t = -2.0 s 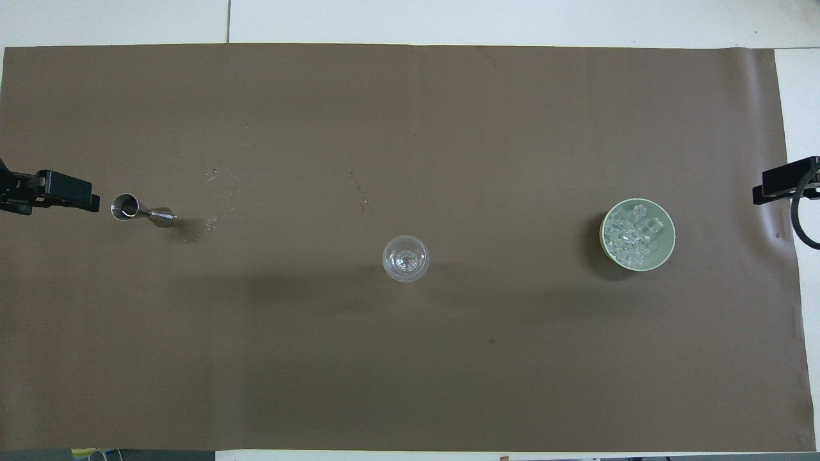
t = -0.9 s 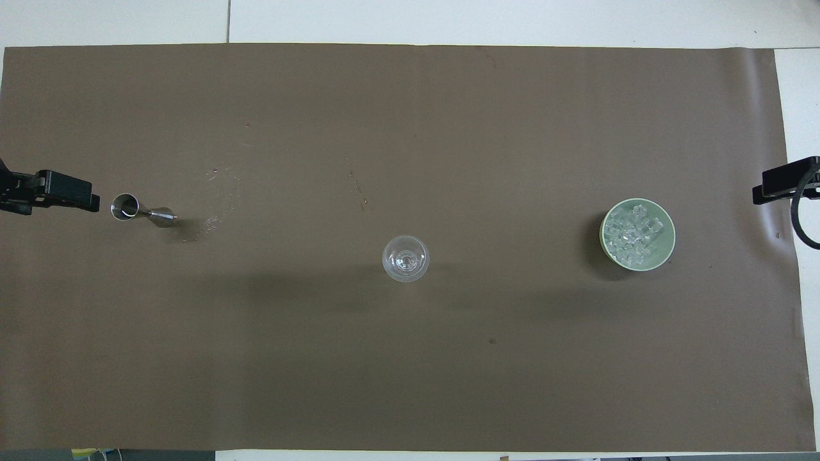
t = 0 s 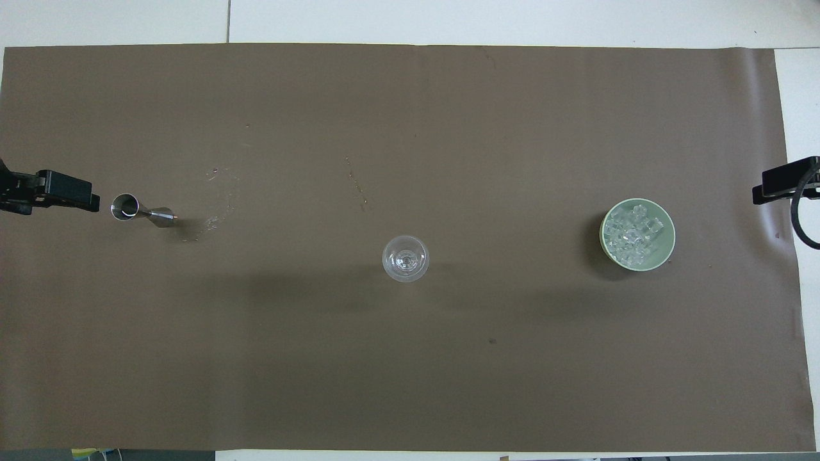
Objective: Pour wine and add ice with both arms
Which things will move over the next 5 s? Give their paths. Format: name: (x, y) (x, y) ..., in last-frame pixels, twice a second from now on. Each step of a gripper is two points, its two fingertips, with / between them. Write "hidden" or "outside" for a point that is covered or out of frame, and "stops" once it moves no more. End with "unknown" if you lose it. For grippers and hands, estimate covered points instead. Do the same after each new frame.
robot's left gripper: (92, 204)/(29, 207) (92, 204)/(29, 207) (93, 205)/(30, 209) (94, 202)/(30, 203) (101, 173)/(41, 176) (107, 154)/(58, 177) (119, 151)/(85, 189) (104, 148)/(91, 194) (111, 179)/(105, 226) (124, 200)/(132, 244) (129, 197)/(146, 237)

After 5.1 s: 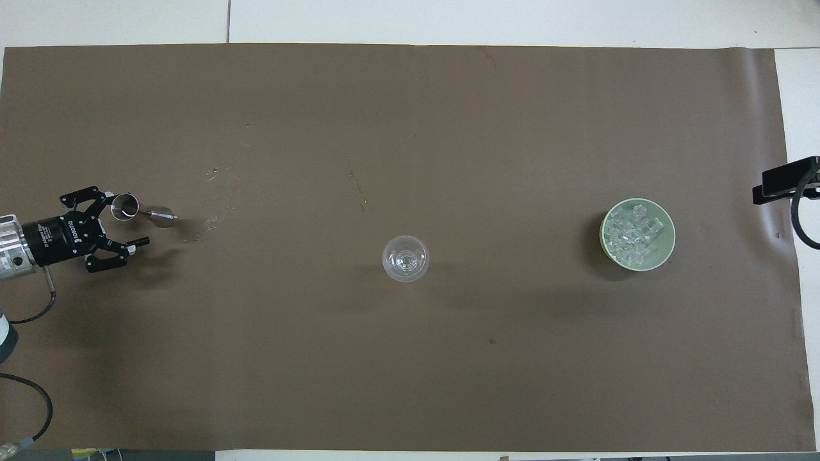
metal jigger: (142, 211) (142, 211) (142, 211) (132, 207) (135, 200) (187, 188) (273, 184) (345, 214) (361, 239) (368, 246) (371, 247)
robot's left gripper: (129, 196)/(147, 236) (137, 192)/(156, 231) (146, 200)/(155, 217) (139, 201)/(143, 210) (143, 195)/(148, 205) (194, 179)/(198, 191) (278, 177)/(282, 190) (344, 211)/(347, 224) (355, 233)/(355, 246) stops

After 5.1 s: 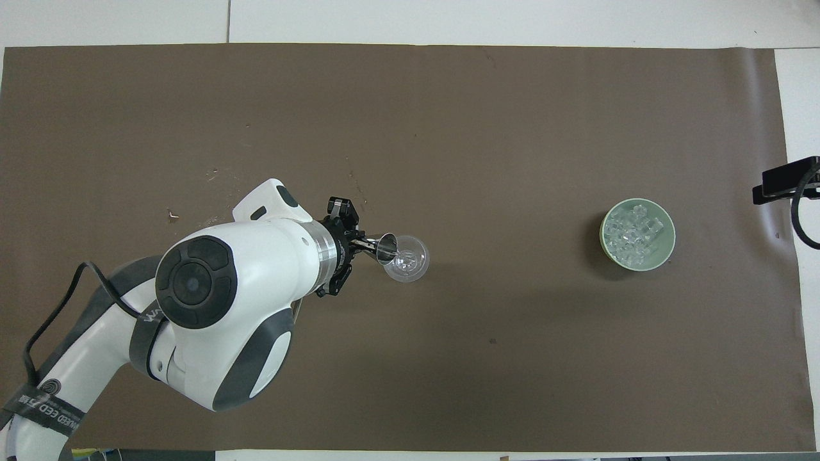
metal jigger: (372, 247) (372, 252) (371, 247) (368, 238) (368, 235) (367, 234) (364, 229) (334, 211) (246, 188) (179, 185) (155, 188)
robot's left gripper: (358, 231)/(357, 244) (358, 238)/(355, 250) (362, 232)/(357, 244) (364, 225)/(358, 237) (368, 225)/(362, 236) (366, 223)/(361, 235) (357, 213)/(355, 226) (339, 199)/(338, 212) (234, 179)/(234, 192) (175, 183)/(177, 195) (155, 183)/(159, 193)
robot's right gripper: outside/(760, 194) outside/(760, 194) outside/(760, 194) outside/(760, 194) outside/(760, 194) outside/(760, 194) (816, 203)/(746, 201) (741, 232)/(683, 242) (686, 223)/(639, 239) (667, 228)/(630, 246) (656, 230)/(623, 248)

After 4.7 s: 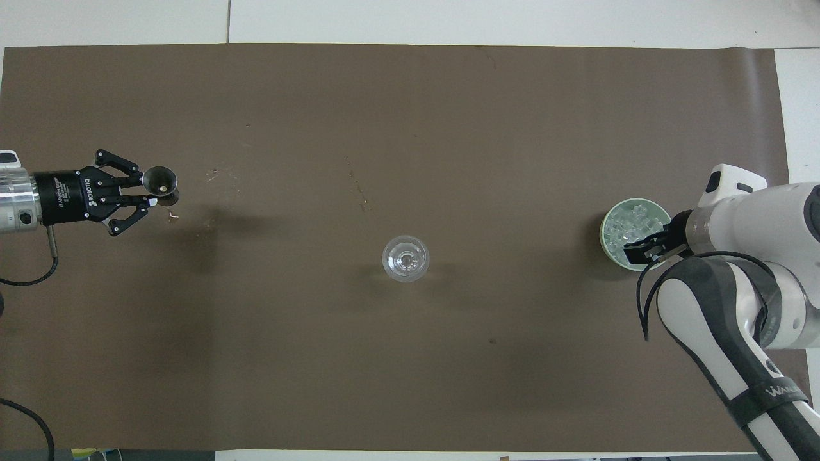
metal jigger: (161, 186) (152, 190) (154, 201) (151, 206) (154, 204) (155, 205) (152, 210) stops
robot's left gripper: (166, 181)/(169, 192) (153, 183)/(159, 193) (159, 195)/(165, 203) (154, 202)/(161, 210) (157, 197)/(164, 204) (159, 200)/(166, 207) (145, 192)/(168, 217) (125, 190)/(155, 227) (98, 212)/(118, 257) (53, 203)/(56, 257) (89, 183)/(70, 236)
robot's right gripper: (664, 228)/(628, 246) (653, 226)/(623, 243) (648, 226)/(622, 241) (642, 227)/(621, 239) (637, 230)/(625, 237) (634, 230)/(625, 235) (639, 207)/(628, 212) (576, 190)/(562, 193) (499, 201)/(484, 202) (427, 212)/(412, 212) (414, 230)/(400, 230)

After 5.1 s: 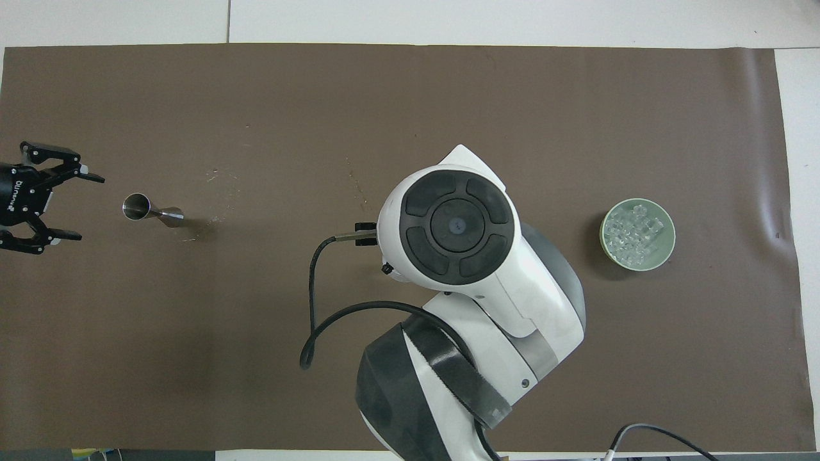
robot's left gripper: (97, 181)/(76, 233) (138, 173)/(103, 222) (134, 182)/(81, 218) (119, 202)/(58, 228) (126, 216)/(60, 237) (107, 218)/(40, 240) (107, 215)/(40, 231) (104, 214)/(37, 226) (93, 205)/(26, 218) (88, 207)/(20, 212) (85, 207)/(16, 209)
robot's right gripper: (413, 232)/(398, 232) (410, 265)/(396, 266) (408, 261)/(394, 262) (411, 254)/(397, 255) (415, 253)/(397, 253) (417, 249)/(395, 250) (523, 195)/(487, 193) (732, 192)/(659, 185) outside/(755, 192) outside/(775, 205) outside/(779, 212)

